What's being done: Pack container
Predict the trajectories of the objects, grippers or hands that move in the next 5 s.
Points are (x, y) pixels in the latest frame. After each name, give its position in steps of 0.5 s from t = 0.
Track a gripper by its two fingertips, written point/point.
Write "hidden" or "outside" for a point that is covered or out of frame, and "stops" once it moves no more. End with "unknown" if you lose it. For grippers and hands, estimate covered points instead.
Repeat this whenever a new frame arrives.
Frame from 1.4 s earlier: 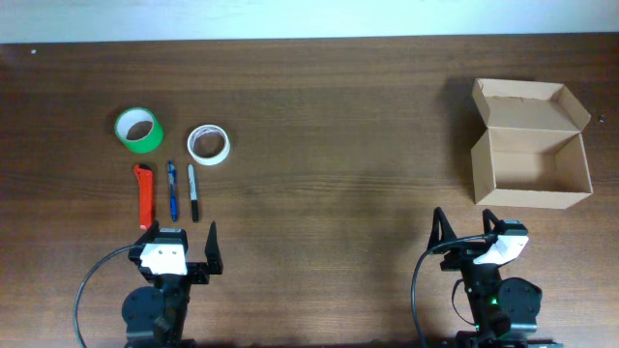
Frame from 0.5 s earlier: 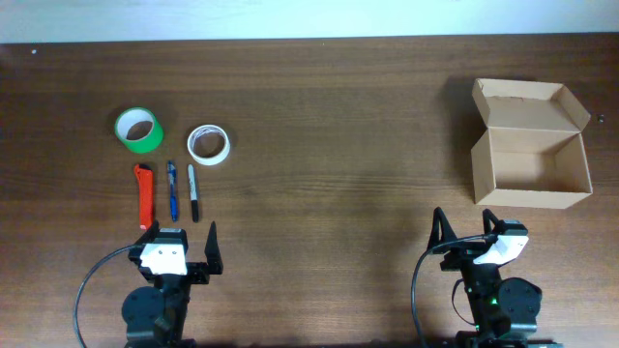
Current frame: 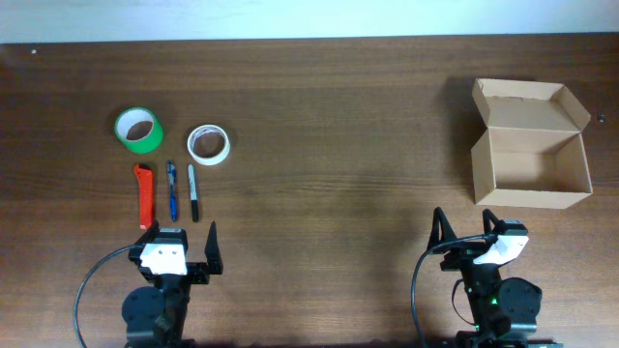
robot's left gripper: (158, 223)/(211, 224) (158, 223)/(211, 224) (158, 223)/(211, 224) (158, 223)/(211, 224) (158, 223)/(211, 224) (158, 223)/(211, 223) (135, 202)/(193, 199) (77, 83)/(138, 81) (80, 79)/(132, 75) stops
robot's right gripper: (439, 209)/(484, 211) (439, 209)/(484, 211) (439, 209)/(484, 211) (439, 209)/(484, 211) (439, 209)/(484, 211) (439, 209)/(484, 211) (444, 212)/(489, 220) (528, 141)/(587, 162) (550, 133)/(607, 154) (571, 152)/outside (565, 172)/(606, 187)

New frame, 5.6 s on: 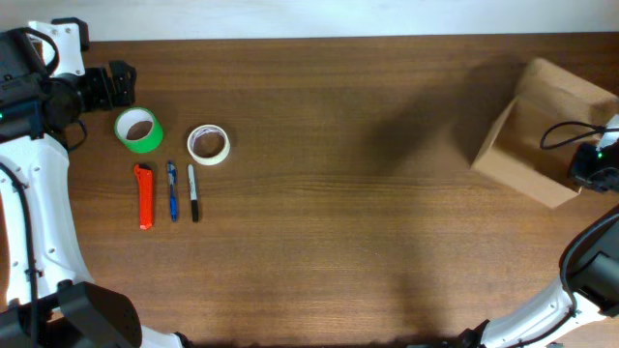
open cardboard box: (547, 132) (523, 131) (419, 37) (301, 69) (295, 99) (287, 107) (282, 111) stops
robot's left gripper: (80, 79)/(133, 75) (80, 79)/(133, 75) (80, 80)/(133, 75) (80, 79)/(133, 75) (80, 79)/(133, 75) (80, 80)/(133, 75) (80, 80)/(133, 75) (80, 80)/(133, 75) (80, 78)/(132, 73) (85, 83)/(136, 78) (88, 101)/(135, 95)
robot's right gripper: (577, 184)/(578, 184) (561, 165)/(562, 165) (448, 73)/(448, 73) (351, 107)/(352, 107) (343, 126)/(344, 126) (333, 133)/(333, 133) (326, 135)/(331, 135) (324, 135)/(341, 134) (448, 33)/(481, 39) (598, 78)/outside (617, 123)/outside

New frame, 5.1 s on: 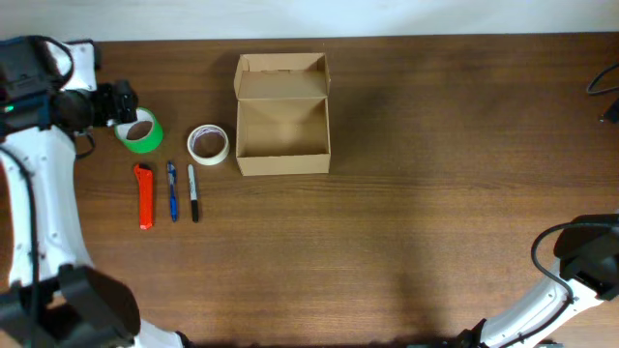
green tape roll: (138, 130) (138, 130) (139, 130) (141, 137) (138, 135) (122, 84) (200, 60) (270, 80) (296, 111) (302, 125) (301, 123)
robot's left gripper: (93, 110)/(136, 104) (94, 120)/(126, 111) (104, 141)/(132, 128) (114, 156)/(134, 145) (124, 151)/(125, 151) (82, 87)/(83, 87) (193, 44)/(194, 45) (282, 56)/(283, 57) (292, 101)/(293, 102) (296, 113)/(296, 114) (295, 104)/(295, 105)

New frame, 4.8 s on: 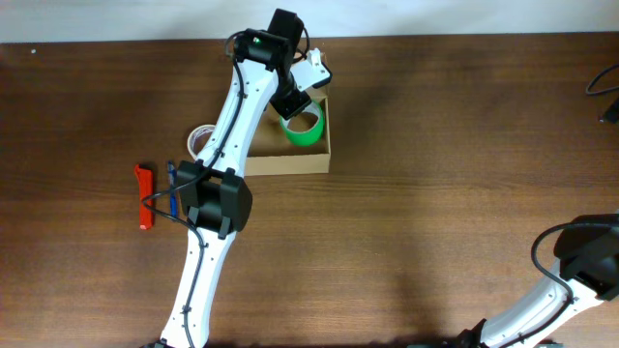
white masking tape roll: (208, 145) (208, 145) (208, 145) (208, 145) (208, 145) (208, 145) (208, 145) (207, 146) (216, 128) (263, 69) (292, 103)
robot's left gripper: (295, 107)/(296, 108) (293, 107)/(294, 108) (287, 104)/(297, 116) (258, 67)/(273, 80) (133, 83)/(165, 91) (164, 128)/(187, 130) (178, 142)/(196, 142) (190, 148)/(196, 148) (189, 121)/(189, 121) (236, 32)/(236, 32) (289, 94)/(289, 94)

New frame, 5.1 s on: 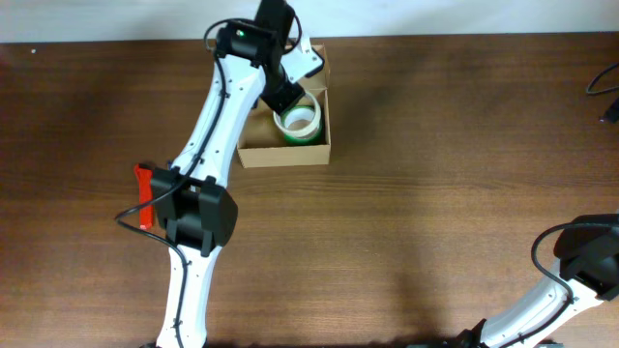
robot's left gripper: (286, 101)/(286, 101) (292, 103)/(293, 104) (293, 107)/(293, 108) (284, 101)/(295, 114) (257, 59)/(277, 77) (82, 74)/(122, 80) (113, 193)/(144, 184) (133, 205)/(159, 197) (133, 205)/(154, 201) (131, 204)/(151, 201) (130, 197)/(150, 197)

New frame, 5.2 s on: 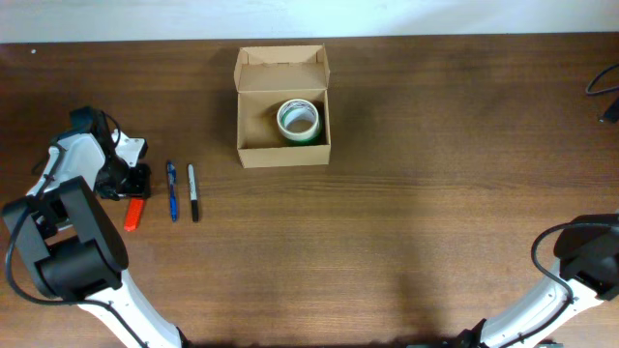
orange utility knife: (136, 199) (135, 196) (125, 86) (257, 67) (277, 108) (276, 130) (275, 137) (277, 139) (280, 140) hidden hidden
robot's left gripper: (131, 197)/(150, 197) (138, 194)/(146, 194) (128, 73)/(138, 75) (263, 57)/(269, 66) (285, 106)/(288, 114) (284, 126)/(286, 133) (284, 137)/(286, 144) (285, 135)/(287, 142) (288, 137)/(290, 143) (288, 139)/(290, 146) (287, 134)/(292, 147)

